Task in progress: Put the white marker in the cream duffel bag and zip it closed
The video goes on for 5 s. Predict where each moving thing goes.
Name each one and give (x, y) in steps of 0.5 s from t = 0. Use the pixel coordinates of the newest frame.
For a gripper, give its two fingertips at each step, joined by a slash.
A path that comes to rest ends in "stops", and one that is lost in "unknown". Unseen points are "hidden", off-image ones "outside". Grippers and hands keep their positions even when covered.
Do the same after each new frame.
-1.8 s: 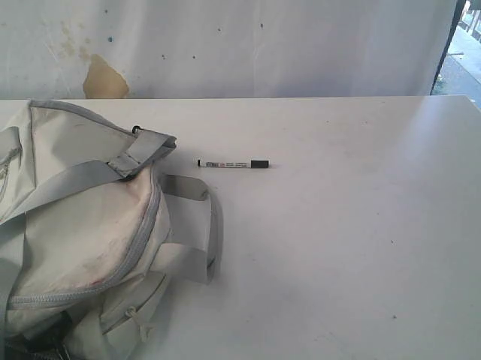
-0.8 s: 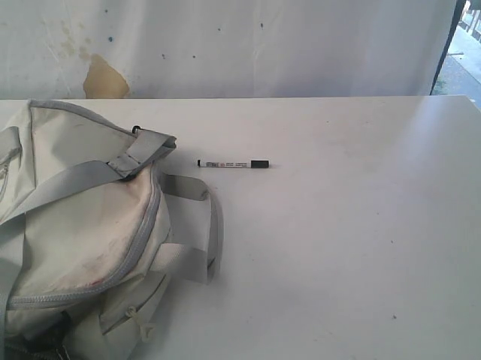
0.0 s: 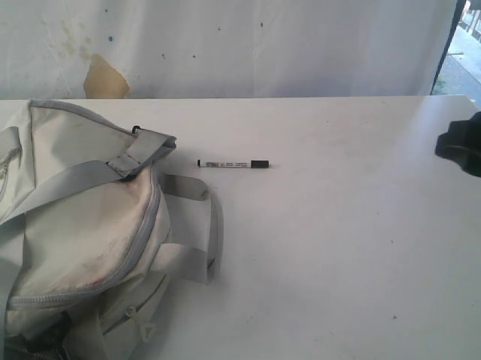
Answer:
robot's left gripper: outside outside outside outside/(26, 177) outside outside outside outside outside outside outside
robot's right gripper: (441, 145)/outside (352, 171)/(390, 179) (254, 182)/(291, 182) (179, 197)/(219, 195) (131, 227)/(174, 216) (130, 232)/(173, 221) (129, 235)/(172, 224) (131, 228)/(174, 217) (31, 215)/(82, 197) outside outside

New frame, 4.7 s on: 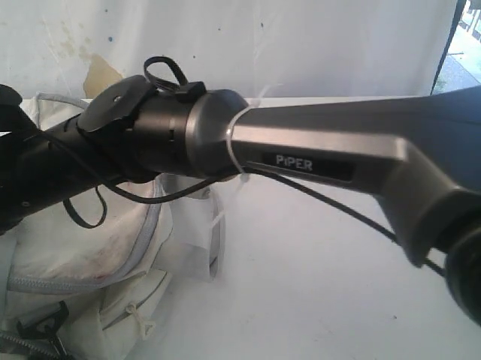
cream duffel bag: (85, 225) (85, 225) (85, 225) (85, 225) (89, 226) (93, 226) (99, 227) (105, 228) (110, 231) stops
robot's left gripper: outside outside outside outside outside outside outside outside outside outside/(13, 229) outside/(12, 241)
robot's right gripper: outside outside outside outside outside outside outside outside (23, 226)/(25, 226) (34, 220)/(37, 220) (35, 216)/(37, 215)

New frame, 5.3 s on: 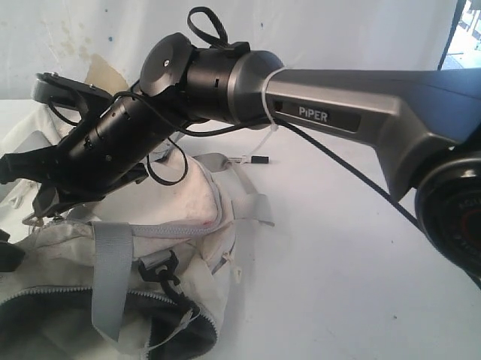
robot's left gripper: (6, 238)/(17, 262) (10, 253)/(17, 267) (5, 273)/(5, 273) outside outside outside stops
robot's right gripper: (35, 212)/(37, 212) (35, 210)/(37, 210) (38, 235)/(40, 234) (67, 226)/(69, 226) (73, 229)/(75, 228) (61, 233)/(92, 227) (61, 233)/(92, 227) (62, 204)/(94, 197) (93, 183)/(123, 180) (124, 155)/(152, 153) (170, 151)/(195, 151)

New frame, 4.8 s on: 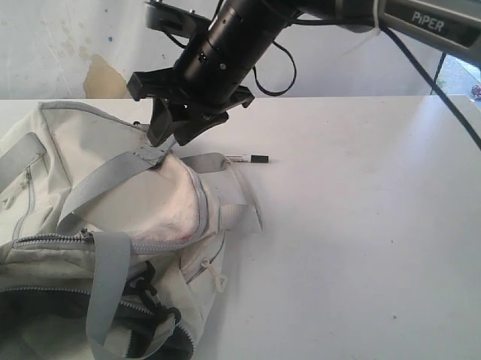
robot's right gripper: (149, 142)/(175, 141) (184, 167)/(209, 165) (212, 231)/(232, 221) (156, 264)/(174, 243) (118, 266)/(137, 242) (66, 245)/(90, 221) (46, 235)/(76, 219) (58, 233)/(85, 227) (67, 238)/(105, 233) (77, 235)/(115, 236) (77, 228)/(110, 235)

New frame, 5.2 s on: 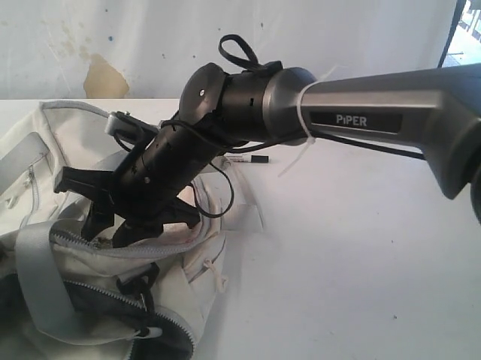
cream duffel bag: (107, 233) (106, 232) (106, 231) (106, 230) (105, 227) (103, 225) (99, 225) (99, 226) (98, 228) (94, 230) (90, 230)
robot's left gripper: outside outside outside outside outside outside/(26, 170) (48, 143)/(75, 166) (108, 166)/(137, 178) (133, 194)/(134, 195) (101, 214)/(102, 215) (60, 218)/(62, 220)
robot's right gripper: (77, 238)/(110, 244) (94, 249)/(96, 249) (138, 197)/(139, 197) (210, 196)/(211, 195) (193, 167)/(194, 167) (154, 134)/(155, 134) (138, 126)/(139, 126) (138, 126)/(139, 126) (165, 139)/(166, 139) (180, 144)/(181, 144) (185, 136)/(186, 136)

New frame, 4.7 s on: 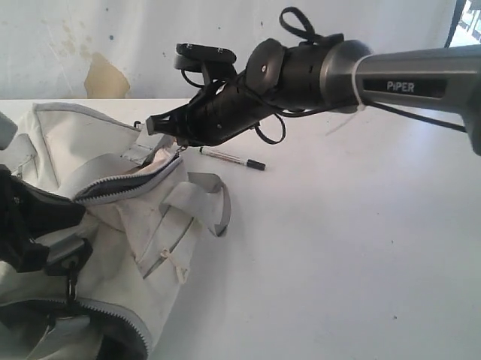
robot's left gripper: (80, 211)/(81, 213) (54, 220)/(56, 222) (44, 226)/(45, 227) (35, 222)/(53, 238) (41, 214)/(77, 248) (81, 225)/(109, 259) (111, 217)/(130, 229) (77, 151)/(77, 151) outside outside outside
robot's right gripper: (183, 140)/(184, 140) (181, 124)/(182, 124) (182, 117)/(183, 117) (174, 131)/(191, 133) (168, 131)/(194, 135) (208, 123)/(232, 129) (229, 127)/(252, 131) (241, 145)/(263, 143) (241, 149)/(264, 147) (226, 155)/(258, 151) (223, 162)/(250, 158)

